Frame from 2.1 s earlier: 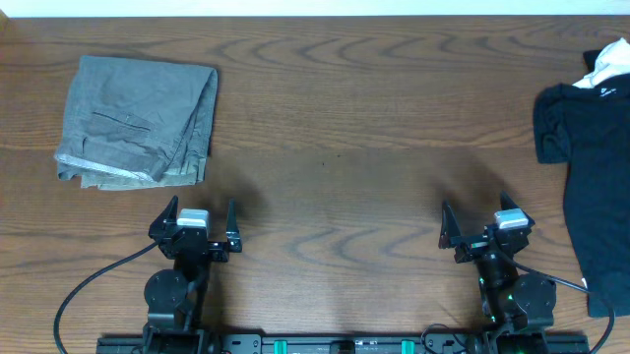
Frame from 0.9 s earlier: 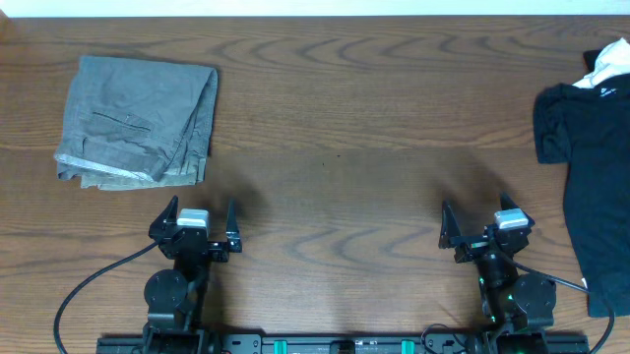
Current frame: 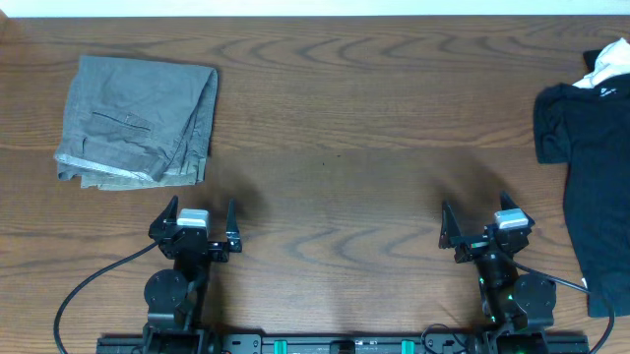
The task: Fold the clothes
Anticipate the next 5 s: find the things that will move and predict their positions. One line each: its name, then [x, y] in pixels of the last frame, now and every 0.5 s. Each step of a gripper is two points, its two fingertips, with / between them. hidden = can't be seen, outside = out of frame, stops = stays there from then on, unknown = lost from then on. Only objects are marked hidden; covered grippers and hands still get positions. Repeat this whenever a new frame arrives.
robot's left gripper: [177, 198]/[230, 202] [177, 198]/[230, 202] [181, 196]/[234, 201] [186, 183]/[243, 197] [202, 130]/[256, 147] [217, 128]/[265, 138] stops
robot's right gripper: [447, 202]/[499, 193] [447, 202]/[499, 193] [448, 200]/[501, 191] [455, 194]/[512, 182] [459, 129]/[520, 114] [496, 67]/[550, 69] [524, 110]/[544, 112] [538, 134]/[561, 138] [532, 142]/[553, 146] [542, 146]/[542, 146] [537, 119]/[537, 119]

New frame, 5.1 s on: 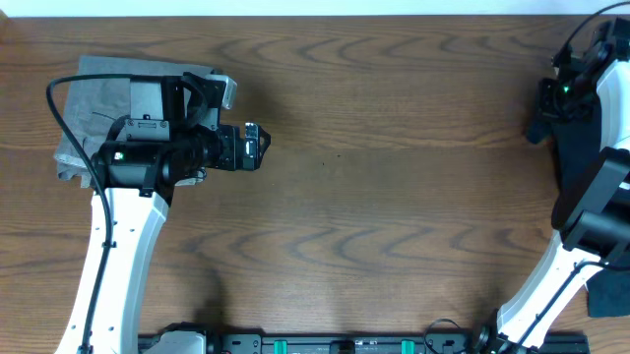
black t-shirt with white logo: [602, 183] [585, 174] [538, 166] [476, 162] [413, 157] stops
robot's left gripper: [220, 130]/[267, 139] [220, 130]/[267, 139] [220, 130]/[267, 139] [220, 130]/[267, 139] [220, 130]/[267, 139] [220, 130]/[267, 139] [220, 127]/[267, 137] [221, 102]/[269, 113] [292, 149]/[295, 150] [314, 166]/[315, 166] [318, 136]/[319, 136]
robot's right gripper: [536, 114]/[536, 114] [491, 92]/[491, 92] [425, 84]/[425, 84] [329, 119]/[329, 119] [276, 166]/[286, 161] [316, 126]/[340, 119] [415, 78]/[435, 78] [456, 75]/[474, 77] [442, 76]/[487, 81] stops

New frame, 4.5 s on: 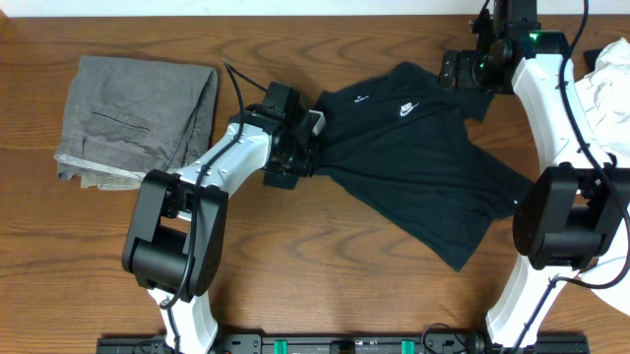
robot's left gripper: [314, 166]/[315, 166] [318, 136]/[319, 136] [313, 133]/[314, 134] [307, 148]/[308, 148] [299, 158]/[300, 159] [298, 158]/[299, 159] stops
robot's right gripper: [442, 76]/[487, 81] [441, 74]/[486, 78] [460, 104]/[470, 105] [463, 83]/[464, 83] [458, 85]/[469, 86] [479, 103]/[494, 102] [478, 100]/[493, 96] [475, 97]/[488, 93] [476, 101]/[484, 98] [475, 105]/[483, 102] [479, 103]/[479, 103]

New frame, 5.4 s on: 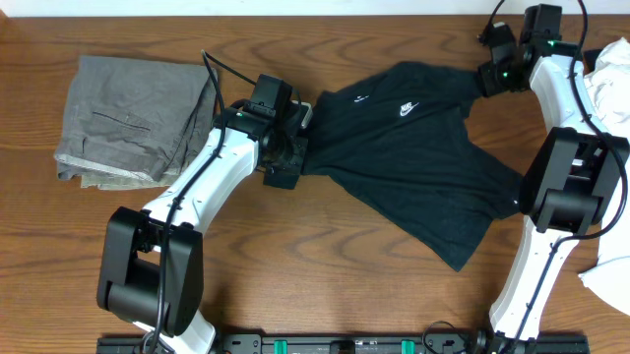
black t-shirt with white logo: [411, 154] [411, 151] [408, 152] [408, 152] [408, 152] [408, 152] [403, 150] [391, 146] [380, 141] stops
robot's left gripper: [294, 158]/[302, 160] [294, 158]/[302, 160] [295, 144]/[309, 148] [315, 94]/[316, 94] [328, 116]/[329, 116] [332, 88]/[333, 88] [330, 95]/[331, 95] [308, 93]/[308, 94] [264, 91]/[265, 91] [260, 59]/[262, 59] [247, 101]/[260, 101]
robot's right gripper: [485, 78]/[485, 78] [482, 44]/[482, 44] [456, 54]/[488, 43] [469, 24]/[514, 18] [470, 37]/[515, 33] [470, 37]/[515, 33] [470, 37]/[515, 33] [470, 37]/[515, 33] [470, 37]/[515, 33] [470, 37]/[515, 33] [454, 75]/[495, 74]

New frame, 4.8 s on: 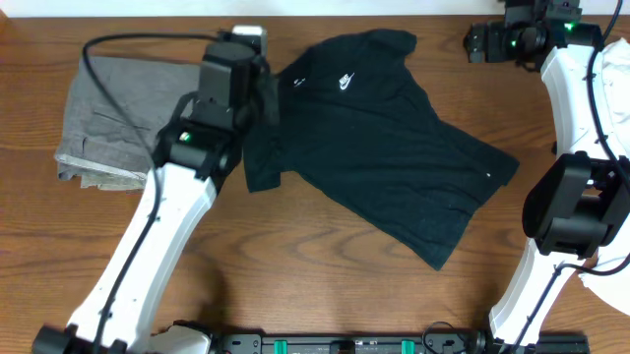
robot's left gripper: [257, 75]/[263, 75] [246, 113]/[261, 114] [246, 125]/[266, 127] [245, 125]/[266, 126] [245, 125]/[266, 126] [244, 125]/[266, 127] [244, 126]/[266, 127] [244, 127]/[266, 128] [245, 129]/[267, 130] [248, 128]/[269, 129] [279, 83]/[288, 84]
robot's right gripper: [465, 41]/[509, 37] [458, 139]/[500, 138] [464, 159]/[487, 154] [461, 165]/[473, 159] [470, 152]/[471, 151] [488, 129]/[491, 128] [493, 118]/[499, 116] [508, 126]/[513, 125] [522, 127]/[525, 127] [530, 114]/[533, 115] [506, 109]/[547, 115]

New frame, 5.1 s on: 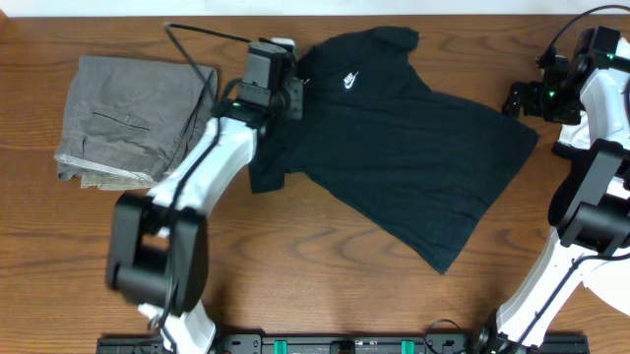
black t-shirt with white logo: [388, 139] [388, 139] [388, 139] [387, 139] [384, 139] [382, 140] [382, 140] [383, 139] [387, 133] [392, 128] [398, 124]
robot's left gripper: [285, 84]/[292, 85] [264, 133]/[265, 133] [263, 155]/[263, 155] [262, 169]/[263, 169] [234, 171]/[235, 171] [232, 169]/[233, 169] [235, 168]/[236, 168] [236, 168]/[237, 168] [239, 171]/[240, 171] [253, 174]/[254, 174] [277, 163]/[278, 163]
robot's right gripper: [505, 108]/[547, 115] [501, 104]/[540, 117] [501, 103]/[539, 117] [501, 103]/[539, 117] [501, 103]/[539, 117] [501, 103]/[539, 117] [496, 104]/[531, 122] [515, 130]/[515, 130] [518, 124]/[518, 124] [517, 83]/[517, 83] [513, 70]/[515, 70]

